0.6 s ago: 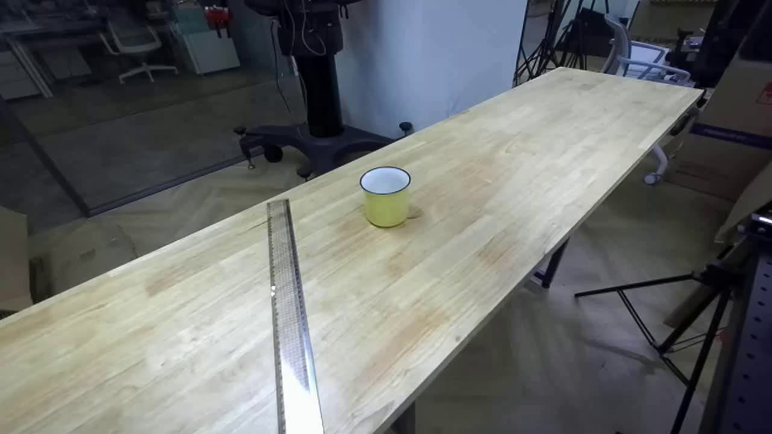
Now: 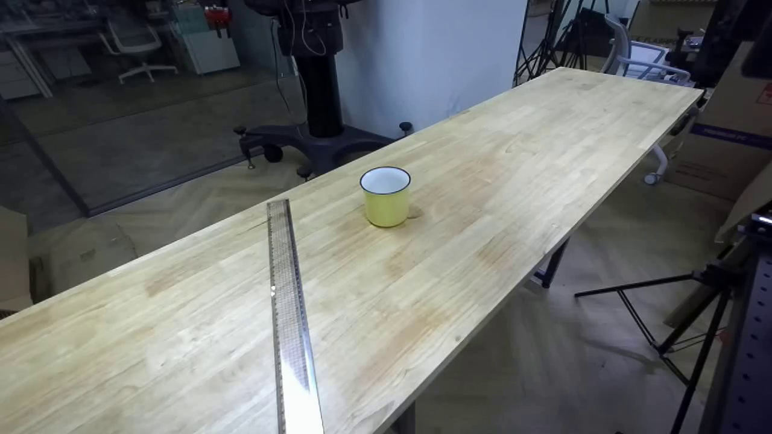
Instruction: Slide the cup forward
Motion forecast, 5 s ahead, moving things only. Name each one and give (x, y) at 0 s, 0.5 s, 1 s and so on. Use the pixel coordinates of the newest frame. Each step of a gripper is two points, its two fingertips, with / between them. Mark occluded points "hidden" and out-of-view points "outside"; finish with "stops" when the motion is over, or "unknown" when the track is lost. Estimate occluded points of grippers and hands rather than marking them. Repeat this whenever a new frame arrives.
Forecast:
gripper: (750, 30)/outside (742, 22)/(759, 50) (665, 22)/(625, 50) (616, 61)/(587, 82) (581, 68)/(563, 89) (554, 83)/(540, 104) (495, 105)/(477, 124) (435, 128)/(411, 148) (435, 133)/(412, 154) (431, 149)/(411, 172) (422, 150)/(402, 173)

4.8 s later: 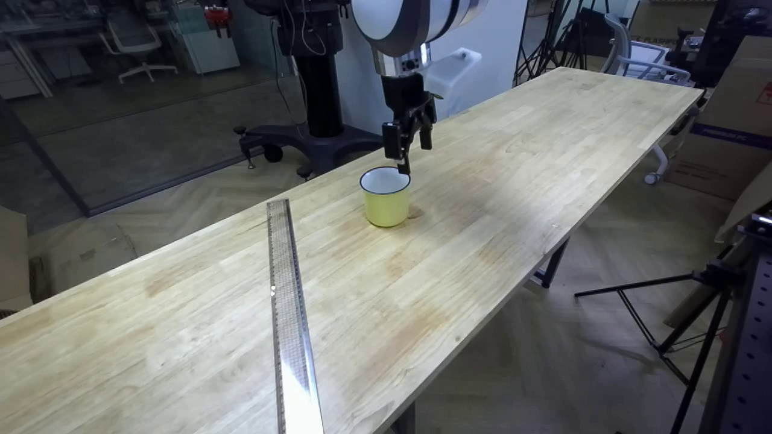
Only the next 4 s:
yellow enamel cup: (386, 197) (385, 197) (383, 198) (380, 199) (367, 202) (391, 223) (420, 246) (428, 250) (428, 250)
gripper: (426, 149)/(406, 172) (417, 154)/(397, 177) (405, 167)/(390, 183) (385, 179)/(380, 183) (378, 182)/(375, 183) (394, 200)/(391, 202) (437, 224)/(434, 226) (466, 209)/(450, 221) (484, 165)/(453, 187)

